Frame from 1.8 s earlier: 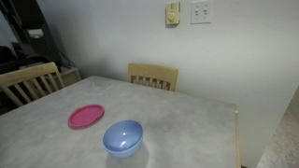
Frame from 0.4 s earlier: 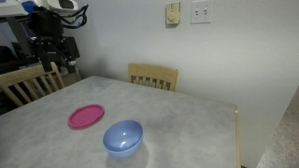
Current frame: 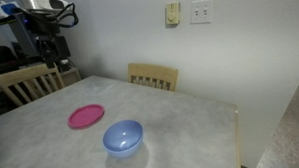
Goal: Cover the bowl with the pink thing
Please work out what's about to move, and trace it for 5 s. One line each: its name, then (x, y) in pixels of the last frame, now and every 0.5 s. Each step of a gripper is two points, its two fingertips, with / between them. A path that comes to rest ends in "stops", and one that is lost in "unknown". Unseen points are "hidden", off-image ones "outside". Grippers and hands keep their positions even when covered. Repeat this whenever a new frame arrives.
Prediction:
pink plastic lid: (86, 116) (86, 116) (86, 116) (86, 116) (86, 116) (86, 116) (86, 116) (86, 116) (89, 112) (98, 105) (96, 105)
gripper: (66, 71)/(53, 68) (67, 80)/(57, 77) (67, 78)/(59, 75) (76, 92)/(67, 87) (82, 100)/(71, 96) (79, 101)/(73, 96) (78, 108)/(73, 103) (89, 109)/(81, 106) (94, 104)/(85, 103) (92, 102)/(89, 101) (88, 102)/(86, 101)

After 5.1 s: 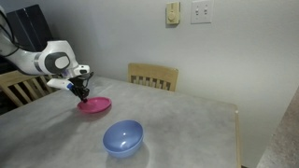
pink plastic lid: (94, 105) (83, 98) (75, 93) (85, 101) (96, 98) (114, 101) (126, 116) (114, 132) (114, 132) (113, 137) (110, 148)
blue plastic bowl: (123, 139) (123, 139) (123, 139) (123, 139) (123, 139) (123, 139) (122, 139) (118, 146) (119, 149) stops
gripper: (85, 101)/(84, 101) (70, 93)/(69, 93) (74, 95)/(73, 96) (83, 103)/(82, 104) (89, 98)/(88, 98) (104, 101)/(102, 102) (109, 117)/(107, 117) (99, 129)/(97, 128) (99, 126)/(97, 126) (99, 129)/(96, 128) (93, 139)/(91, 139)

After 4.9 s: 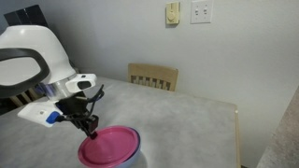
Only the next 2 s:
pink plastic lid: (108, 147) (113, 149) (117, 144) (120, 141) (122, 143)
gripper: (94, 137)/(92, 136) (98, 140)/(96, 139) (105, 132)/(103, 132) (105, 133)/(103, 132) (108, 133)/(100, 130)

